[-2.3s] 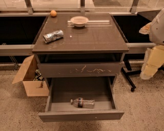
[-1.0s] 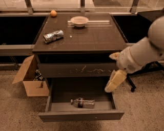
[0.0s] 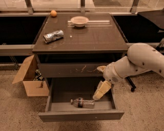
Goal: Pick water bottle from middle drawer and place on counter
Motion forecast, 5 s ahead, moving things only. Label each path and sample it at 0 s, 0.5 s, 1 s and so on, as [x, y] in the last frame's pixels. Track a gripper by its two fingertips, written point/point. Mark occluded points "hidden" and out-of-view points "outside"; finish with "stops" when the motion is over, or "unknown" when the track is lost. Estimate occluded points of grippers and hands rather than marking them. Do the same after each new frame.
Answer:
robot gripper with yellow fingers: [95, 99]/[98, 68] [89, 106]/[91, 78] [84, 109]/[86, 84] [82, 110]/[84, 87] [84, 110]/[86, 87] [85, 110]/[88, 87] [86, 108]/[89, 86] [84, 107]/[87, 85] [83, 107]/[86, 86] [81, 108]/[84, 89] [80, 106]/[82, 92]

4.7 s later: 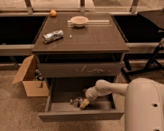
clear plastic water bottle: [83, 103] [83, 101] [83, 100] [85, 101] [89, 102] [90, 100] [93, 93] [95, 86] [96, 83] [100, 73] [104, 63]
robot gripper with yellow fingers: [81, 108]/[83, 90] [80, 105]/[82, 93] [80, 104]/[82, 94] [82, 105]/[84, 95] [87, 106]/[88, 96] [87, 104]/[89, 94] [89, 98]/[91, 87] [91, 92]/[92, 80] [92, 89]/[93, 76] [96, 79]/[97, 65] [100, 70]/[100, 54]

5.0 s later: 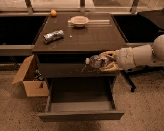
clear plastic water bottle: [104, 63] [104, 56] [104, 49] [103, 41] [101, 32] [98, 27] [95, 25] [92, 25] [90, 26] [91, 27] [91, 32]
robot gripper with yellow fingers: [100, 70]/[100, 54] [100, 63]/[100, 48] [100, 57]/[100, 41] [100, 48]/[100, 32] [98, 40]/[98, 24] [94, 33]/[96, 18] [91, 30]/[94, 17] [88, 30]/[91, 18] [86, 30]/[89, 19] [86, 32]/[90, 20] [87, 36]/[92, 18]

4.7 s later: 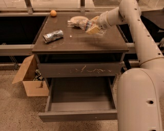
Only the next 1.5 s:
clear plastic water bottle: [91, 28] [92, 34] [92, 37] [92, 37]
robot gripper with yellow fingers: [86, 32]/[90, 20] [88, 38]/[93, 17] [89, 39]/[95, 14] [93, 35]/[100, 10]

